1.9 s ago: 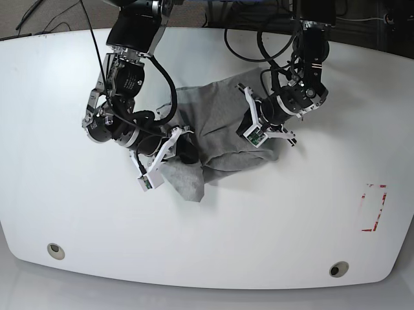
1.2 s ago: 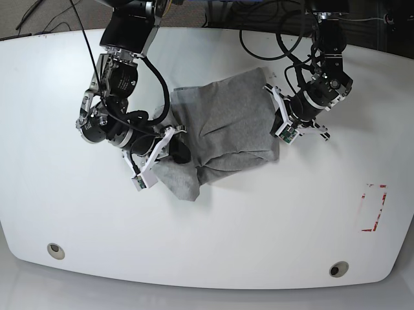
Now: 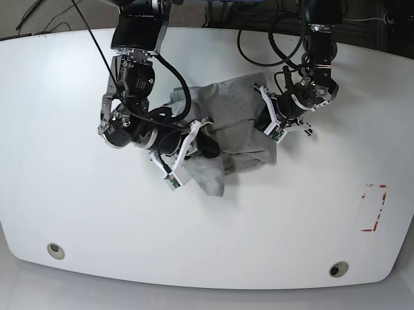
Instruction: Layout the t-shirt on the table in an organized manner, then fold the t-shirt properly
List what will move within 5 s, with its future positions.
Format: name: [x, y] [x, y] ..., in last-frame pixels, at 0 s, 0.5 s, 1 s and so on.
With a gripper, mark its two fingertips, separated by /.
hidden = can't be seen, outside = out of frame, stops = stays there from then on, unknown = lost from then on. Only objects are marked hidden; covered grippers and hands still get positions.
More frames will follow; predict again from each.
grey printed t-shirt: [224, 128] [227, 127] [230, 126] [232, 125] [234, 124] stops
robot's left gripper: [258, 128]/[258, 128] [258, 128]/[258, 128] [258, 128]/[258, 128] [258, 128]/[258, 128] [266, 131]/[266, 130] [305, 160]/[305, 160] [325, 183]/[324, 183] [306, 181]/[305, 181] [267, 159]/[266, 159] [239, 118]/[239, 118] [232, 100]/[232, 100]
robot's right gripper: [216, 154]/[214, 156] [235, 150]/[232, 152] [246, 141]/[242, 144] [274, 121]/[248, 148] [269, 141]/[243, 173] [242, 166]/[213, 197] [203, 170]/[197, 175] [199, 157]/[199, 157] [202, 187]/[201, 187] [221, 188]/[220, 189] [229, 184]/[228, 184]

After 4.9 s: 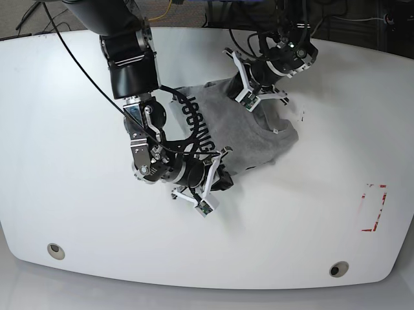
grey printed t-shirt: [236, 123] [235, 122] [227, 126] [227, 124] [225, 123] [224, 123] [224, 123] [224, 123] [225, 121] [227, 122] [231, 124]
robot's left gripper: [233, 100]/[232, 100] [232, 97]/[231, 97] [236, 103]/[236, 103] [253, 119]/[253, 119] [260, 134]/[260, 134] [259, 158]/[259, 157] [245, 135]/[245, 135] [240, 116]/[239, 115] [247, 116]/[247, 116] [254, 127]/[254, 127] [266, 135]/[266, 135]
robot's right gripper: [229, 185]/[229, 186] [233, 173]/[233, 173] [208, 170]/[207, 170] [194, 152]/[193, 152] [181, 141]/[180, 141] [176, 171]/[176, 171] [188, 184]/[187, 185] [204, 169]/[203, 169] [190, 152]/[190, 153] [181, 136]/[180, 136] [184, 122]/[184, 123]

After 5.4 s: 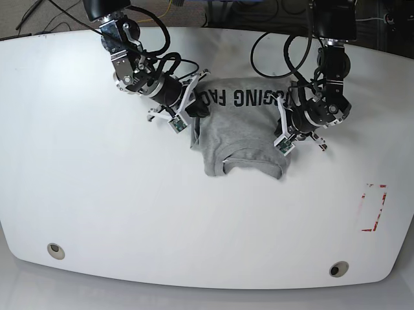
grey printed t-shirt: [243, 125] [244, 125] [245, 125] [245, 125] [246, 124] [247, 124] [252, 122] [277, 117] [299, 114] [306, 113] [306, 113]
robot's left gripper: [277, 137]/[277, 137] [290, 154]/[290, 153] [274, 165]/[274, 165] [245, 155]/[245, 155] [253, 148]/[253, 148] [248, 147]/[248, 147] [256, 139]/[256, 139] [291, 134]/[291, 134] [316, 133]/[316, 133] [318, 153]/[318, 153] [278, 140]/[278, 140]
robot's right gripper: [206, 117]/[205, 117] [213, 125]/[212, 125] [196, 138]/[196, 138] [163, 161]/[163, 161] [139, 170]/[139, 170] [141, 166]/[140, 166] [141, 166]/[140, 166] [142, 166]/[141, 166] [143, 165]/[142, 165] [143, 165]/[142, 165] [147, 165]/[146, 165]

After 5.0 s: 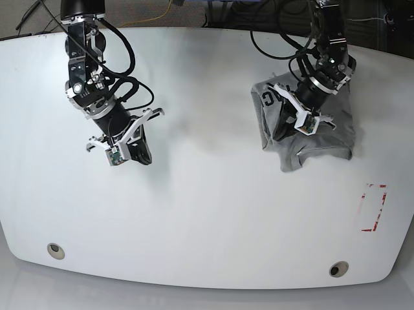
grey printed t-shirt: [306, 113] [306, 113] [332, 108] [358, 103] [369, 100] [370, 99] [372, 98] [372, 98] [372, 97] [373, 97] [372, 105]
robot's left gripper: [278, 140]/[278, 140] [267, 126]/[267, 126] [292, 126]/[292, 126] [330, 115]/[330, 115] [347, 121]/[347, 121] [350, 141]/[349, 141] [372, 139]/[371, 139] [392, 100]/[391, 100] [392, 67]/[392, 67] [392, 66]/[391, 66] [396, 86]/[396, 86]
robot's right gripper: [147, 165]/[146, 165] [147, 161]/[147, 161] [147, 157]/[147, 157] [147, 157]/[147, 157] [147, 157]/[147, 157] [148, 153]/[147, 154] [148, 154]/[147, 154] [148, 154]/[147, 155] [154, 153]/[154, 153] stops

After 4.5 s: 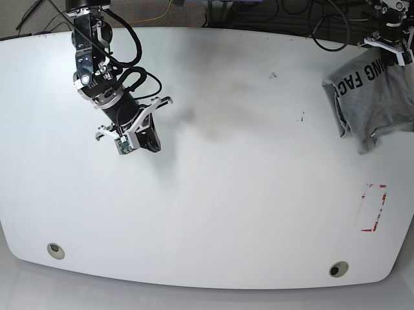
grey printed t-shirt: [373, 97] [372, 105] [371, 112] [371, 117] stops
robot's left gripper: [392, 66]/[391, 66] [396, 86]/[396, 86] [400, 102]/[400, 102] outside [387, 158]/[387, 158] [332, 179]/[332, 179] [296, 158]/[295, 158] [293, 127]/[292, 127] [298, 88]/[297, 88] [303, 52]/[302, 52] [302, 25]/[302, 25]
robot's right gripper: [157, 152]/[157, 152] [157, 151]/[156, 151] [158, 150]/[157, 151] [152, 153]/[151, 153] [150, 157]/[150, 157] [134, 165]/[133, 165] [104, 154]/[103, 154] [103, 125]/[103, 125] [103, 89]/[103, 89] [105, 49]/[104, 49] [113, 16]/[113, 16]

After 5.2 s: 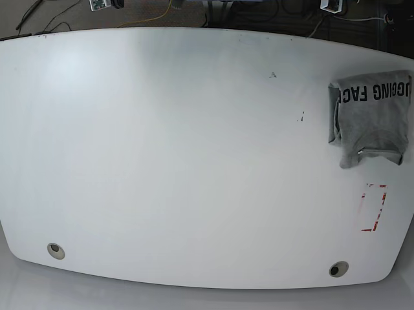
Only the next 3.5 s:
robot's left gripper: [306, 20]/[306, 20] [298, 7]/[298, 7] [283, 0]/[283, 0] [272, 3]/[272, 3] [273, 2]/[273, 2] [279, 3]/[279, 3] [280, 4]/[279, 4] [285, 8]/[285, 8]
robot's right gripper: [117, 8]/[117, 8] outside outside outside outside outside outside [158, 2]/[157, 2]

